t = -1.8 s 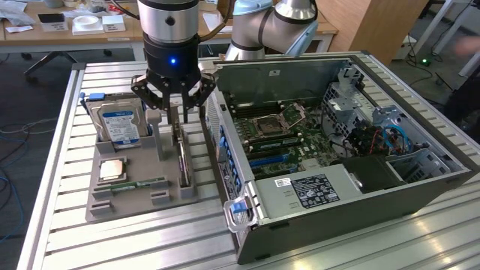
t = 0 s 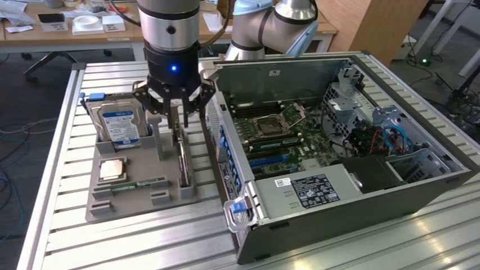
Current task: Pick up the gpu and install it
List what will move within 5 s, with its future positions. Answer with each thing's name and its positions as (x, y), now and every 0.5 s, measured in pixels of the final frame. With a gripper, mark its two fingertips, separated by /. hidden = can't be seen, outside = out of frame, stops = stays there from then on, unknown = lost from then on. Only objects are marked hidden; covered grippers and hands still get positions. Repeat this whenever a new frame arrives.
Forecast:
gripper: (186, 125)/(172, 126) (187, 128)/(173, 129) (187, 130)/(173, 131) (187, 133)/(174, 134) (188, 135)/(174, 136) stops

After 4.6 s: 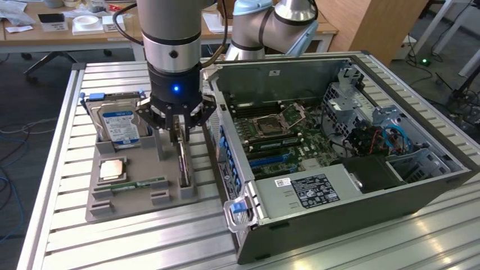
gripper: (188, 139)/(174, 140) (188, 139)/(174, 140) (188, 139)/(174, 140) (188, 141)/(175, 142) (188, 143)/(175, 144) (188, 143)/(175, 144) (188, 143)/(175, 144) (190, 144)/(173, 146) (190, 147)/(173, 149) (190, 150)/(174, 151) (190, 153)/(174, 154)

